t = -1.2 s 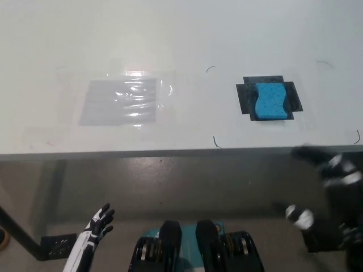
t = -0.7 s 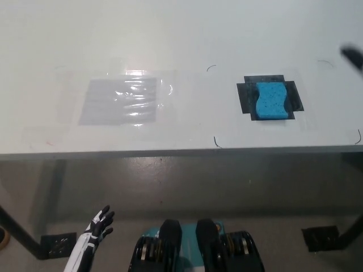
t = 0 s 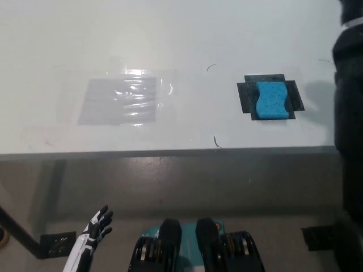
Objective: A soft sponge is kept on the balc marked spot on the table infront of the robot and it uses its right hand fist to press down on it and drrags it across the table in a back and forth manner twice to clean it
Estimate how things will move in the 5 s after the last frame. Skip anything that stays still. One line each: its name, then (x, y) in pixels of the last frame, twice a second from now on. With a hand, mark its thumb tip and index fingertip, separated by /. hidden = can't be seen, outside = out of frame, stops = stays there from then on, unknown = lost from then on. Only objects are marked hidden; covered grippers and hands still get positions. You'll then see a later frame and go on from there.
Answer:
blue sponge: (271, 101) (271, 101) (271, 101) (273, 102) (263, 105) (215, 115) (193, 120) (246, 110) (336, 107) (362, 112) (316, 107)
left robot hand: (98, 224)/(107, 206) (95, 232)/(105, 214) (95, 236)/(105, 218) (96, 236)/(106, 218) (98, 234)/(108, 216) (99, 229)/(109, 211) (99, 223)/(109, 205) (98, 218)/(107, 200) (96, 211)/(106, 192) (99, 206)/(108, 189) (99, 210)/(109, 193)
right robot hand: outside (258, 8)/(290, 5) (237, 44)/(268, 39) (241, 82)/(267, 83) (230, 86)/(258, 87) (179, 100)/(208, 97) (155, 108)/(184, 103) (209, 97)/(238, 94) (305, 88)/(334, 91) (339, 91)/(362, 92) (290, 86)/(317, 91)

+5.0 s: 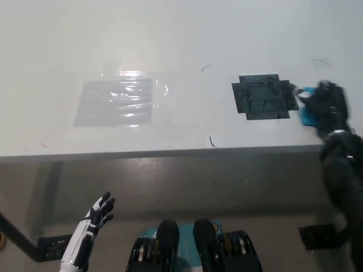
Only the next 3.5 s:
blue sponge: (316, 107) (272, 107) (264, 107) stops
left robot hand: (99, 210)/(109, 193) (99, 214)/(109, 196) (99, 215)/(109, 198) (99, 217)/(109, 200) (99, 215)/(109, 199) (100, 207)/(110, 191) (100, 203)/(110, 186) (99, 213)/(109, 197)
right robot hand: (290, 86)/(317, 91) (244, 91)/(271, 90) (232, 85)/(253, 73) (239, 52)/(271, 16) (249, 83)/(287, 30) (250, 156)/(288, 95) (245, 218)/(280, 163) (248, 218)/(281, 168)

